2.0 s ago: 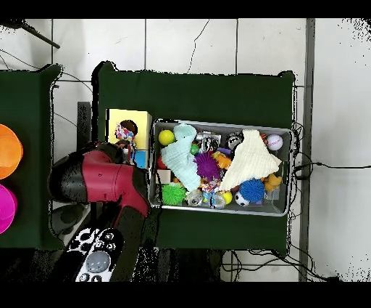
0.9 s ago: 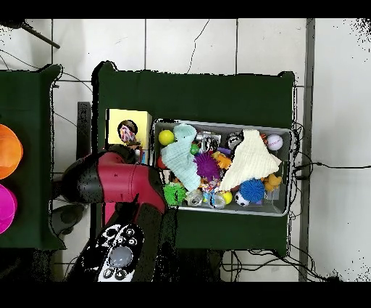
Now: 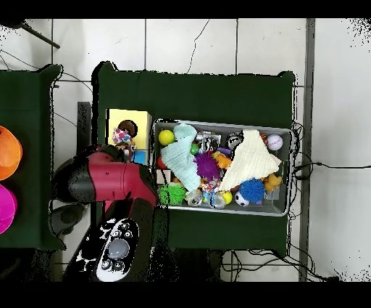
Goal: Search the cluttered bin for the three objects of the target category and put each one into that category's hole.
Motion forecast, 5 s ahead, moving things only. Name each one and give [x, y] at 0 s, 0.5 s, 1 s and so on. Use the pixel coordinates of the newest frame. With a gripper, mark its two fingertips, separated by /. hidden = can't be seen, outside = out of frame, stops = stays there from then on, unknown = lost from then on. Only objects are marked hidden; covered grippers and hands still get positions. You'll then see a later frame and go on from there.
multicolored wrapped candy: [121, 137] [121, 135] [123, 128] [123, 123] [124, 120] [126, 117] [126, 117] [126, 117] [127, 116] stops
gripper: [124, 143]/[124, 143] [122, 141]/[122, 141] [121, 129]/[121, 129] [121, 125]/[121, 125] [125, 120]/[125, 120] [129, 119]/[129, 119] [129, 119]/[129, 119] [129, 118]/[131, 118] [129, 118]/[131, 118] [129, 118]/[132, 118] [130, 119]/[135, 118]

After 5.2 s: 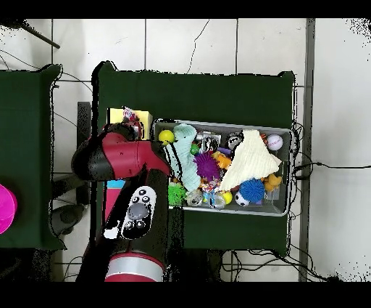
multicolored wrapped candy: [130, 117] [131, 118] [132, 119] [133, 122] [133, 122] [131, 125] [128, 125] stops
gripper: [130, 119]/[135, 118] [133, 119]/[133, 119] [132, 119]/[134, 119] [131, 122]/[143, 121] [131, 124]/[143, 122] [132, 133]/[144, 132] [130, 138]/[142, 138] [124, 136]/[136, 136] [117, 137]/[130, 138] [117, 139]/[123, 139] [123, 136]/[123, 136]

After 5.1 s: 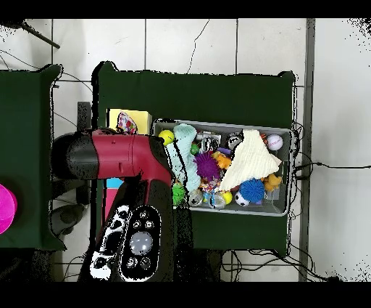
gripper: [123, 135]/[123, 135] [126, 126]/[126, 126] [128, 128]/[128, 128] [130, 131]/[130, 131] [131, 127]/[131, 127] [133, 125]/[133, 125] [134, 126]/[134, 126] [135, 127]/[135, 127] [133, 123]/[133, 123] [131, 134]/[131, 134] [123, 149]/[123, 149]

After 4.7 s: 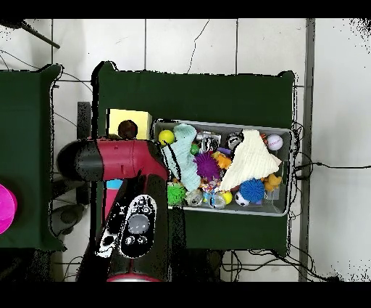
gripper: [126, 141]/[126, 141] [122, 152]/[122, 152] [157, 129]/[157, 129] [207, 128]/[207, 128] [224, 141]/[224, 141] [213, 146]/[213, 146] [218, 148]/[218, 148] [235, 149]/[235, 149] [230, 147]/[230, 147] [212, 144]/[212, 144] [250, 146]/[250, 146]

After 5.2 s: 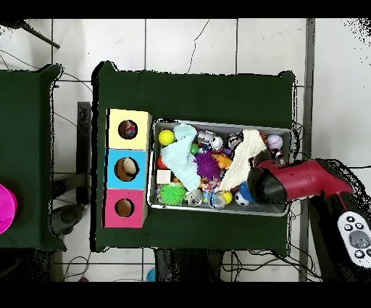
cream cloth: [249, 161] [249, 161] [247, 160] [245, 160] [244, 159] [243, 161] [236, 163] [227, 157] [226, 153] stops
gripper: [264, 150]/[264, 150] [259, 150]/[269, 145] [250, 146]/[261, 140] [239, 146]/[248, 141] [241, 139]/[241, 139] [238, 146]/[238, 146] [217, 163]/[217, 163] [197, 168]/[197, 168] [183, 175]/[183, 175] [179, 178]/[191, 174] [201, 168]/[211, 161]

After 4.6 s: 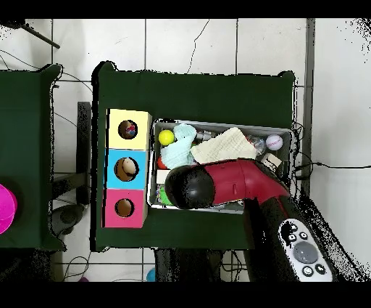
cream cloth: [226, 153] [226, 153] [226, 153] [226, 153] [227, 154] [229, 154] [229, 154] [220, 157] [208, 164] [199, 169] [213, 161]
blue spiky ball: hidden hidden hidden [256, 193] [257, 194] [262, 198] [265, 200] [266, 200] hidden hidden [266, 200]
gripper: [183, 177]/[195, 172] [204, 166]/[215, 159] [221, 153]/[230, 145] [222, 143]/[230, 135] [224, 159]/[233, 153] [226, 160]/[235, 156] [228, 157]/[228, 157] [216, 161]/[216, 161] [190, 167]/[190, 167] [189, 171]/[189, 171] [221, 155]/[221, 155]

